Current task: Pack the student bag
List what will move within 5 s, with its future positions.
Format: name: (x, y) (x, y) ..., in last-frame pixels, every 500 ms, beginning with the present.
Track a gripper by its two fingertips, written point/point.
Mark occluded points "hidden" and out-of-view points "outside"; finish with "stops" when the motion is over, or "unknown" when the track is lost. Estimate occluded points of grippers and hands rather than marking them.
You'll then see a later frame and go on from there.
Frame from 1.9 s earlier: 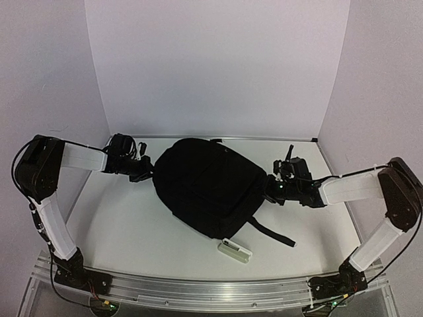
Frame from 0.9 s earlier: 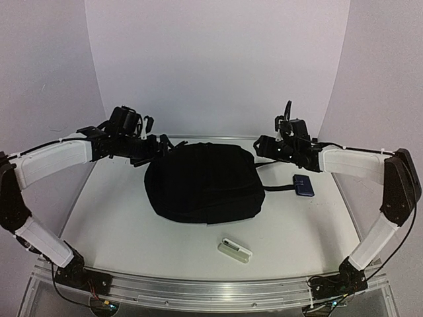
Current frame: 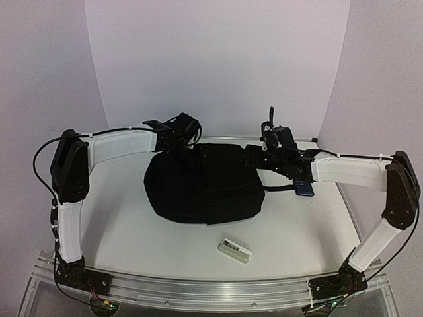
left gripper: (208, 158)/(202, 168) (196, 168)/(194, 171) (198, 163)/(196, 166) (200, 157)/(199, 160) (204, 158)/(203, 161) (212, 165)/(211, 168) (203, 186)/(202, 189) (212, 205)/(211, 214) (229, 225)/(228, 242) (232, 237)/(231, 255) (235, 243)/(233, 254)
right gripper: (241, 154)/(245, 166) (211, 164)/(213, 179) (214, 165)/(215, 176) (217, 166)/(218, 172) (219, 166)/(220, 170) (220, 167)/(221, 170) (223, 162)/(224, 165) (226, 160)/(226, 163) (228, 159)/(228, 162) stops

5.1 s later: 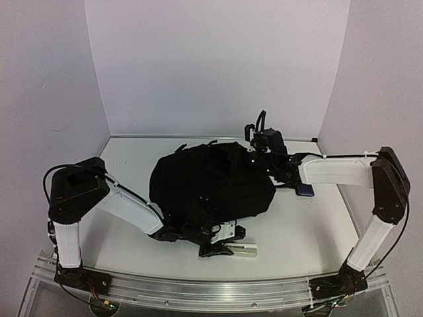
pale green and white stapler: (240, 250) (230, 223) (221, 196) (211, 169) (215, 165) (220, 166) stops
navy blue notebook with clasp: (303, 186) (303, 186) (303, 186) (303, 186) (303, 186) (303, 186) (303, 186) (303, 186) (305, 186) (306, 186) (294, 174)
left gripper: (235, 244)/(234, 254) (227, 219)/(226, 226) (219, 193)/(218, 199) (211, 167)/(211, 172) (219, 162)/(218, 167) (221, 158)/(217, 168) (206, 157)/(201, 166) (179, 158)/(173, 167) (173, 158)/(166, 168) (172, 158)/(164, 169) (178, 155)/(172, 163)
right gripper: (229, 157)/(230, 160) (230, 158)/(230, 161) (230, 158)/(231, 161) (231, 158)/(231, 162) (228, 162)/(229, 166) (233, 158)/(234, 163) (259, 139)/(265, 150) (287, 166)/(299, 173) (291, 174)/(306, 178) (289, 177)/(305, 179) (283, 161)/(295, 162)

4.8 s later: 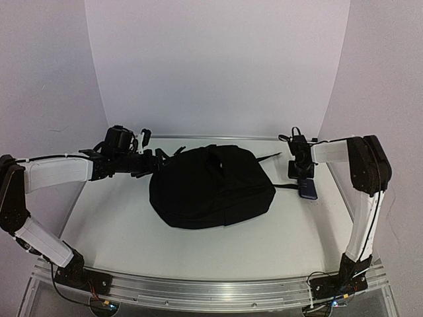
navy blue notebook with clasp: (307, 188) (280, 158) (248, 139) (234, 198) (222, 258) (217, 264) (217, 264) (217, 264) (217, 264) (213, 265) (208, 265)
left gripper: (171, 158)/(164, 169) (185, 150)/(182, 156) (200, 143)/(204, 150) (209, 143)/(209, 151) (215, 145)/(212, 153) (199, 183)/(198, 186) (197, 225)/(190, 229) (205, 245)/(195, 250) (210, 250)/(202, 257) (211, 252)/(203, 259) (213, 252)/(204, 259)
right gripper: (289, 178)/(306, 178) (277, 141)/(283, 143) (249, 115)/(250, 118) (233, 110)/(234, 113) (220, 108)/(221, 112) (227, 184)/(228, 188) (224, 239)/(226, 243) (222, 250)/(227, 253) (224, 250)/(230, 255) (217, 251)/(222, 255) (214, 253)/(218, 256)

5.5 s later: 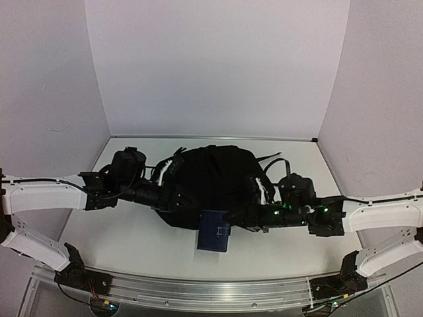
navy blue notebook with clasp: (214, 230) (213, 214) (202, 193) (179, 171) (172, 164) (178, 158) (188, 159) (201, 165) (210, 169) (212, 167) (214, 165)
left gripper: (199, 202)/(194, 209) (203, 198)/(200, 203) (195, 186)/(195, 189) (173, 166)/(173, 169) (167, 160)/(167, 163) (174, 154)/(173, 156) (183, 154)/(183, 157) (196, 161)/(195, 163) (205, 164)/(204, 167) (208, 162)/(207, 165) (211, 161)/(211, 163)
right gripper: (223, 217)/(223, 219) (221, 200)/(222, 202) (217, 179)/(219, 182) (212, 163)/(215, 171) (214, 163)/(219, 174) (213, 168)/(217, 176) (215, 170)/(217, 175) (219, 168)/(221, 173) stops

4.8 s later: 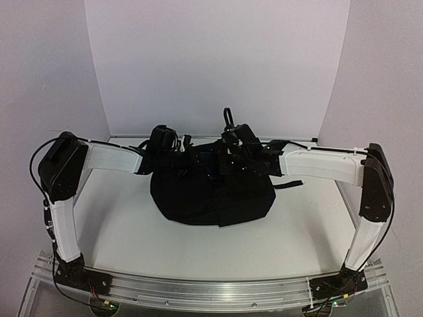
black backpack: (212, 184) (218, 183) (224, 184) stops
navy blue notebook with clasp: (213, 166) (217, 165) (224, 165) hidden hidden hidden (231, 172) hidden hidden hidden hidden
left gripper: (209, 161)/(208, 164) (216, 160)/(215, 163) (223, 161)/(222, 164) (228, 170)/(226, 173) (230, 173)/(225, 181) (226, 168)/(219, 178) (225, 166)/(219, 176) (233, 168)/(228, 176) (223, 159)/(216, 168) (211, 149)/(201, 159) (212, 145)/(202, 156)
right gripper: (220, 170)/(221, 174) (224, 169)/(226, 173) (230, 168)/(231, 172) (232, 166)/(233, 170) (232, 165)/(234, 169) (235, 164)/(236, 168) (236, 163)/(237, 167) (235, 164)/(237, 168) (235, 154)/(237, 158) (235, 144)/(238, 148) (234, 139)/(237, 143)

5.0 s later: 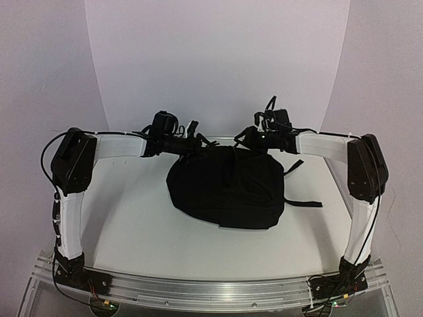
left gripper: (212, 145)/(202, 156) (217, 146)/(211, 153) (221, 148)/(220, 151) (220, 149)/(219, 151) stops
right gripper: (234, 139)/(237, 143) (235, 143)/(238, 147) (237, 148)/(239, 151) (238, 145)/(240, 147) (240, 141)/(241, 144) (237, 142)/(239, 145) (234, 144)/(236, 147) (234, 148)/(235, 150) (235, 154)/(235, 157) (236, 172)/(237, 175) (238, 191)/(239, 194)

